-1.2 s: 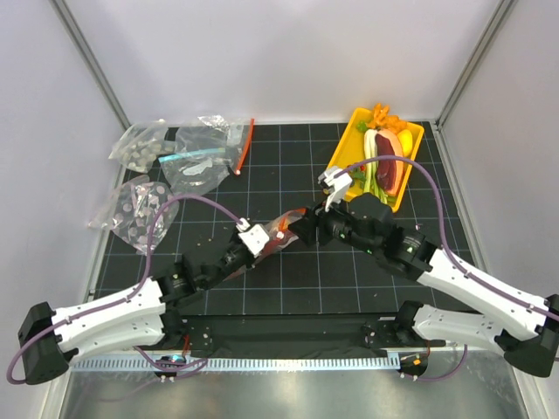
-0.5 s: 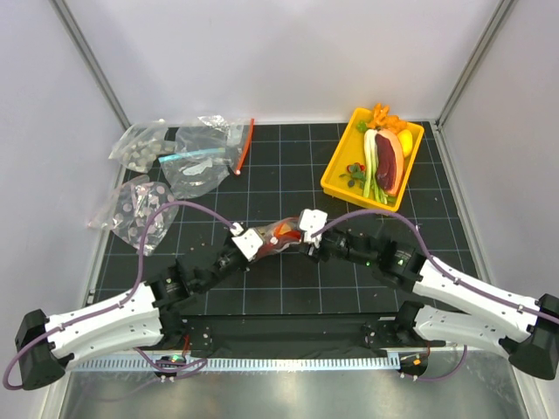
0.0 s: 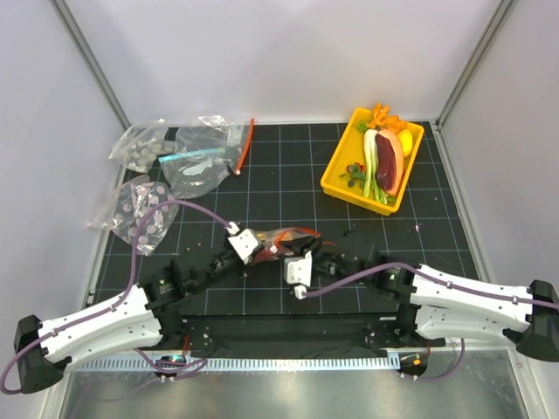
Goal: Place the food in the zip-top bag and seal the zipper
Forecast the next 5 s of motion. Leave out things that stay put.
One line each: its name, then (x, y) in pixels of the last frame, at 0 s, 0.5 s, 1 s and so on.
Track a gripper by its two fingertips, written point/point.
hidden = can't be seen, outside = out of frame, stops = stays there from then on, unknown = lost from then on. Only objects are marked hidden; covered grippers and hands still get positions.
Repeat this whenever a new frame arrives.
clear zip-top bag with orange zipper holding toy food: (283, 244) (284, 247) (284, 249) (279, 251) (276, 255) (273, 257) (263, 256) (267, 253) (280, 244) (283, 242) (285, 247)
robot's left gripper: (267, 243)/(267, 243) (269, 249)/(269, 249) (265, 243)/(272, 254) (267, 241)/(275, 255) (276, 246)/(278, 251) (271, 245)/(271, 245) (249, 231)/(249, 231) (244, 231)/(244, 231) (250, 218)/(260, 227) (254, 210)/(268, 224) (274, 212)/(281, 222)
robot's right gripper: (278, 255)/(278, 243) (273, 258)/(272, 247) (275, 251)/(275, 250) (279, 247)/(280, 245) (278, 250)/(278, 247) (278, 245)/(279, 243) (282, 237)/(283, 234) (289, 232)/(289, 230) (290, 213)/(291, 211) (286, 222)/(287, 220) (288, 225)/(289, 223)

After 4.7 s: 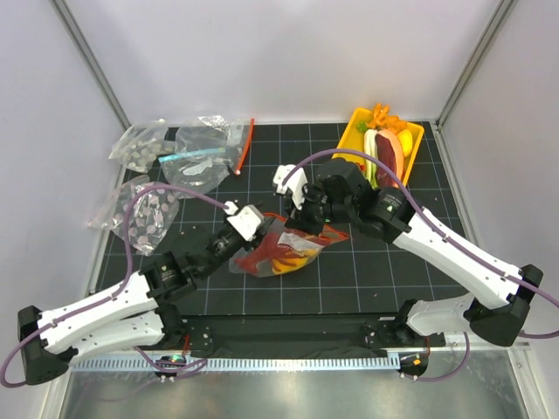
clear zip-top bag with orange zipper holding toy food: (283, 247) (287, 247) (278, 244) (273, 241) (263, 238) (257, 232) (259, 230) (259, 230) (268, 227) (300, 220) (315, 223)
robot's left gripper: (264, 203)/(276, 216) (279, 219)/(279, 219) (266, 211)/(266, 211) (259, 211)/(259, 211) (242, 203)/(242, 203) (238, 203)/(238, 203) (240, 202)/(240, 203) (243, 203)/(245, 203) (256, 198)/(266, 204) (315, 188)/(315, 188) (266, 162)/(296, 174)
robot's right gripper: (286, 224)/(287, 222) (290, 226)/(291, 223) (289, 225)/(290, 222) (295, 223)/(296, 221) (307, 229)/(308, 227) (304, 241)/(318, 220) (304, 234)/(327, 207) (300, 218)/(327, 196) (305, 211)/(335, 194) (334, 200)/(368, 192) (340, 195)/(376, 193)

